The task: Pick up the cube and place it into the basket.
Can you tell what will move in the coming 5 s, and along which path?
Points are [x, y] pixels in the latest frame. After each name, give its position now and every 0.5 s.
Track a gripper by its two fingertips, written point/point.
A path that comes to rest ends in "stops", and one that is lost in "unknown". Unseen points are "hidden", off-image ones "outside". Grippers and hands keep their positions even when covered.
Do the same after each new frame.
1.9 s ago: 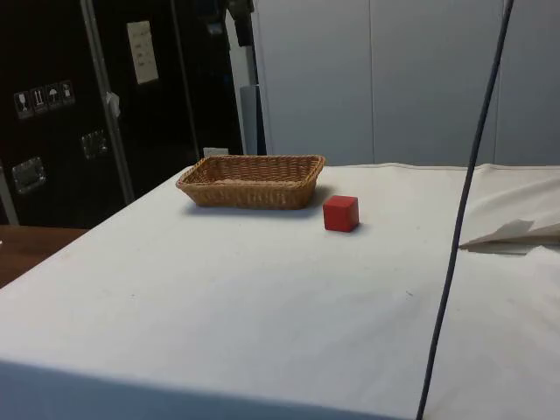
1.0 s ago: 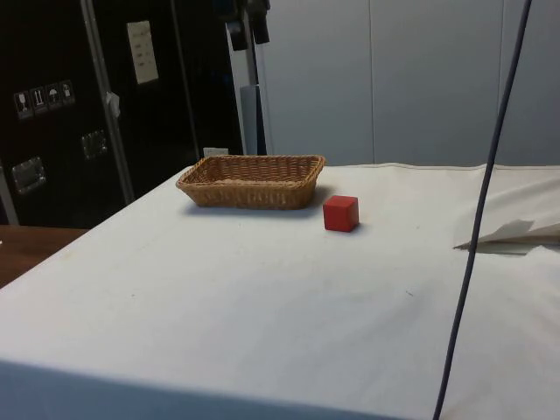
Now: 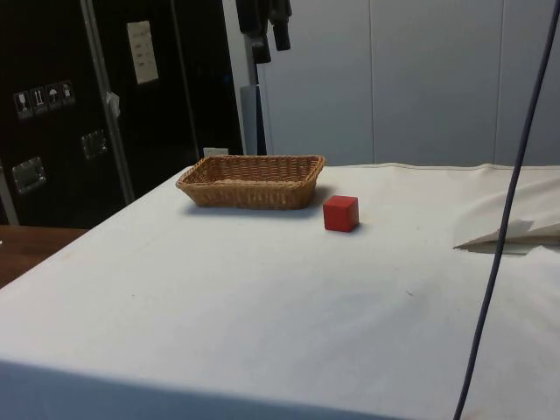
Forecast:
black robot gripper: [263, 61]/[283, 48] [271, 66]/[291, 52] [286, 74]/[304, 61] [299, 87]/[316, 74] [310, 100]/[326, 87] [317, 108]/[333, 96] [317, 121]/[334, 108] [318, 135]/[335, 121] [319, 148]/[337, 133] [321, 156]/[339, 141] [324, 164]/[342, 149]

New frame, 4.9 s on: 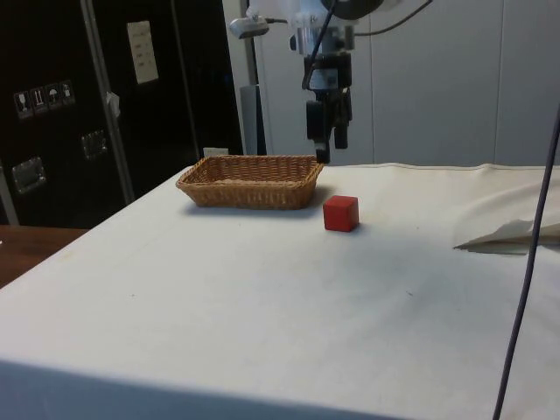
black robot gripper: [323, 162]/[341, 147] [326, 172]/[344, 156] [328, 182]/[346, 165] [329, 190]/[346, 173] [330, 200]/[348, 182] [330, 210]/[349, 191] [331, 218]/[350, 199] [332, 224]/[351, 205] [335, 225]/[349, 209] [337, 224]/[346, 213] [334, 218]/[342, 206]

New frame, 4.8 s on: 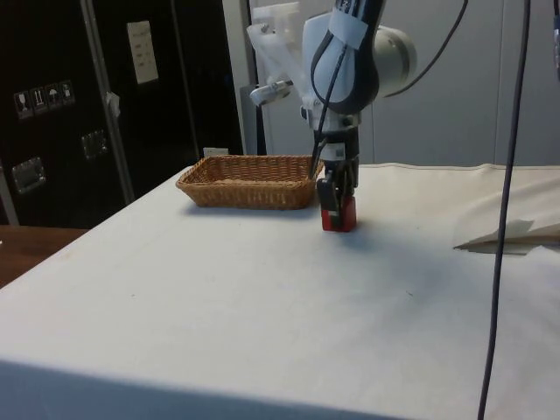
red cube: [339, 214] [332, 198] [326, 182] [324, 164] [321, 144] [320, 135] [320, 125] [311, 122] [298, 120] [284, 119] [276, 121]
black robot gripper: [336, 224]/[345, 213] [330, 208]/[339, 197] [324, 192]/[333, 182] [320, 174]/[330, 164] [318, 154]/[327, 144] [318, 144]/[326, 134] [318, 134]/[326, 124] [308, 131]/[317, 121] [294, 130]/[304, 120] [279, 129]/[291, 119] [271, 131]/[283, 121]

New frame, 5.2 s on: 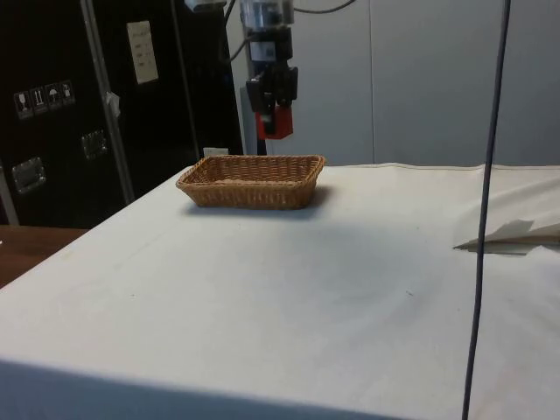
red cube: [274, 123] [269, 124] [264, 126] [260, 130] [256, 133] [255, 137] [255, 143] [255, 151] [257, 163] [260, 173] [263, 178]
black robot gripper: [269, 132]/[282, 123] [263, 134]/[277, 124] [258, 135]/[272, 126] [253, 139]/[269, 130] [249, 143]/[265, 134] [248, 146]/[265, 138] [248, 153]/[265, 144] [248, 161]/[266, 152] [250, 172]/[268, 164] [251, 182]/[271, 173] [248, 184]/[277, 172]

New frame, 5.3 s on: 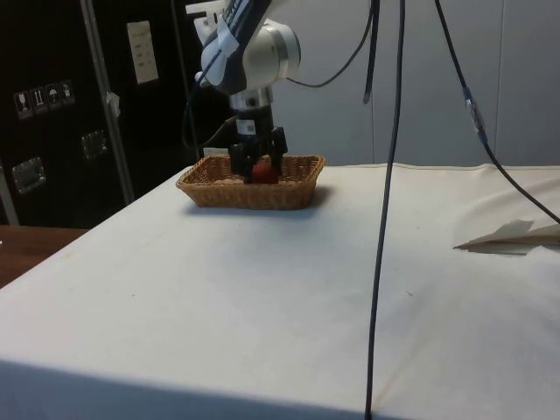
black robot gripper: [248, 184]/[278, 172] [244, 173]/[274, 160] [240, 163]/[270, 149] [233, 146]/[265, 135] [227, 128]/[261, 119] [224, 113]/[257, 105] [221, 104]/[253, 97] [217, 107]/[249, 101] [213, 110]/[244, 105] [208, 116]/[237, 110] [206, 121]/[233, 115]

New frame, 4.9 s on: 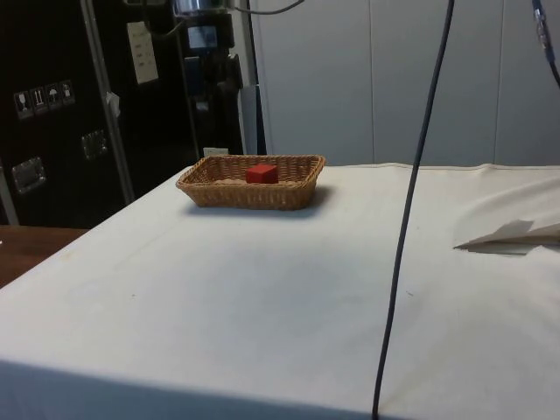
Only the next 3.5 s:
black robot gripper: [205, 121]/[232, 115] [211, 123]/[236, 117] [217, 126]/[241, 120] [224, 129]/[246, 123] [232, 134]/[250, 128] [233, 135]/[250, 129] [236, 136]/[253, 125] [238, 137]/[255, 123]

